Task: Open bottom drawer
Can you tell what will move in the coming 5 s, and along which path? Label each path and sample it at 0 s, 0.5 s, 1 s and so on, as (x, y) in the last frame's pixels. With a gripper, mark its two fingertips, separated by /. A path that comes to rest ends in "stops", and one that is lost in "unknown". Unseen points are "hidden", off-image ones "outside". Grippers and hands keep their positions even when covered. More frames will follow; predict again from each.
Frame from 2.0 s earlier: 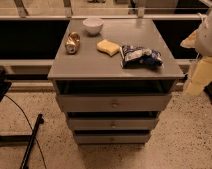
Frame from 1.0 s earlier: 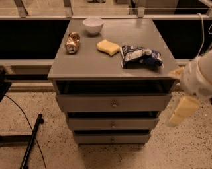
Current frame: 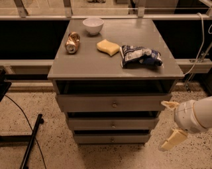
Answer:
robot gripper with yellow fingers: (161, 103)/(160, 150) (153, 110)/(150, 153) (151, 114)/(149, 156) (150, 117)/(149, 158) (148, 123)/(148, 162) (147, 126)/(149, 165) (147, 127)/(150, 165) (143, 130)/(148, 166) (139, 135)/(146, 168) (140, 137)/(145, 168) (139, 135)/(143, 165)

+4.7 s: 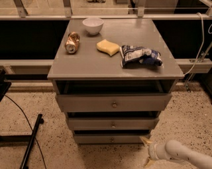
robot gripper with yellow fingers: (140, 137)/(144, 167) (138, 135)/(142, 163) (137, 132)/(140, 159) (136, 130)/(138, 156) (135, 130)/(135, 152) (133, 131)/(132, 149) (132, 132)/(132, 151) (131, 136)/(133, 156) (132, 142)/(136, 163) (132, 136)/(137, 164) (132, 133)/(136, 160)

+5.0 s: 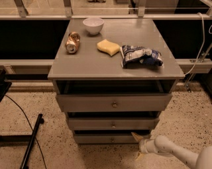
grey drawer with round knob: (112, 137) (112, 137) (112, 137) (112, 137) (112, 138) (112, 140) (112, 143) (112, 146) stops
robot gripper with yellow fingers: (132, 133)/(136, 160) (132, 131)/(135, 158) (132, 130)/(133, 155) (133, 130)/(132, 151) (132, 132)/(131, 147) (131, 136)/(131, 147) (130, 142)/(131, 154) (130, 145)/(132, 164) (130, 145)/(133, 167) (130, 146)/(132, 168) (130, 147)/(132, 168)

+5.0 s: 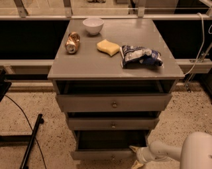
grey drawer with round knob: (112, 146) (112, 150) (113, 153) (113, 153) (113, 153) (113, 153) (113, 153) (113, 153) (113, 153) (113, 155) (113, 159)
robot gripper with yellow fingers: (130, 147)/(132, 168) (129, 154)/(132, 168) (129, 161)/(132, 168) (129, 154)/(134, 168) (130, 146)/(136, 168) (131, 147)/(135, 165) (133, 150)/(133, 154) (134, 151)/(134, 155) (133, 156)/(133, 159) (131, 163)/(132, 166) (131, 168)/(132, 168)

